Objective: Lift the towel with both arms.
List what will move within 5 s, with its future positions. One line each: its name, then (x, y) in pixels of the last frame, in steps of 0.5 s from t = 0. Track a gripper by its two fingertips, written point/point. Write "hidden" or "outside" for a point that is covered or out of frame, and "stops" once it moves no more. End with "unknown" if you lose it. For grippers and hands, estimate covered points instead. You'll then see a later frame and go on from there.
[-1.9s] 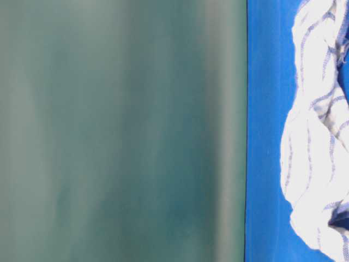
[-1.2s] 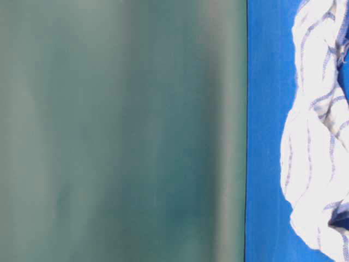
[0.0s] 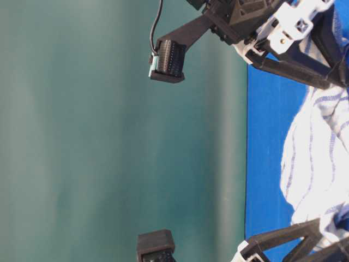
white towel with blue stripes: (322, 143) (294, 144) (265, 145) (138, 139) (71, 137) (74, 146) (236, 141) (315, 136) stops
right gripper: (329, 86)/(347, 85) (276, 89)/(287, 87) (222, 91)/(227, 89) (107, 90)/(111, 87) (34, 89)/(39, 86) (3, 89)/(7, 83) (15, 85)/(26, 81) (106, 93)/(117, 90) (236, 107)/(244, 104) (330, 115)/(348, 116) (348, 117)/(348, 113)
left gripper: (320, 222)/(348, 240) (265, 220)/(282, 232) (211, 218)/(216, 223) (88, 224)/(92, 228) outside outside (29, 228)/(38, 231) (113, 229)/(128, 236) (244, 233)/(267, 244) (313, 248)/(342, 259) (326, 246)/(348, 256)

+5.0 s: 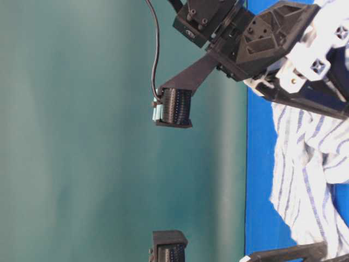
white towel with blue stripes: (316, 138) (303, 140) (230, 151) (120, 166) (84, 163) (61, 158) (299, 134) stops
right gripper: (348, 117)/(348, 114) (317, 112)/(318, 109) (163, 101)/(168, 99) (31, 86)/(35, 84) outside outside outside (88, 51)/(97, 49) (207, 44)/(222, 41) (306, 40)/(326, 37) (327, 45)/(335, 41)
left gripper: (326, 246)/(348, 257) (308, 250)/(314, 254) (170, 248)/(176, 254) (21, 255)/(25, 259) outside outside outside (103, 241)/(112, 246) (212, 233)/(233, 242) (301, 231)/(334, 241) (323, 235)/(334, 240)

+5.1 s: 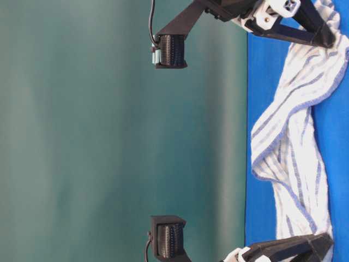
white towel with blue stripes: (300, 135) (287, 134) (195, 172) (90, 175) (65, 180) (177, 168) (289, 155) (312, 153) (312, 153) (315, 152) (316, 150)
right gripper: (329, 46)/(334, 42) (284, 46)/(288, 43) (122, 44)/(127, 40) (9, 41)/(14, 38) outside outside (31, 56)/(43, 52) (143, 80)/(154, 76) (285, 111)/(293, 106) (342, 117)/(343, 115) (348, 119)/(348, 116)
left gripper: (325, 235)/(332, 240) (274, 244)/(279, 248) (105, 255)/(109, 259) outside outside outside (57, 251)/(68, 255) (146, 249)/(164, 257) (257, 247)/(284, 260) (299, 245)/(337, 259) (320, 248)/(333, 254)

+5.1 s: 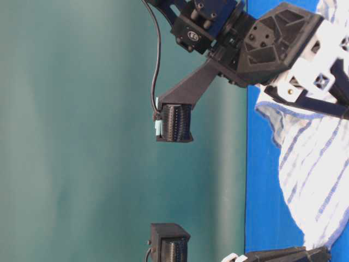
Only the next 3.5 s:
white towel with blue stripes: (316, 150) (290, 139) (188, 152) (99, 134) (90, 135) (187, 153) (323, 131) (323, 131)
right gripper: (348, 119)/(348, 116) (274, 110)/(279, 106) (116, 93)/(121, 89) (15, 82)/(20, 78) outside outside (40, 56)/(49, 52) (106, 53)/(113, 50)
left gripper: (324, 248)/(330, 253) (249, 247)/(254, 252) (110, 250)/(115, 254) (22, 251)/(27, 255) outside outside (58, 250)/(64, 256) (116, 246)/(123, 252)

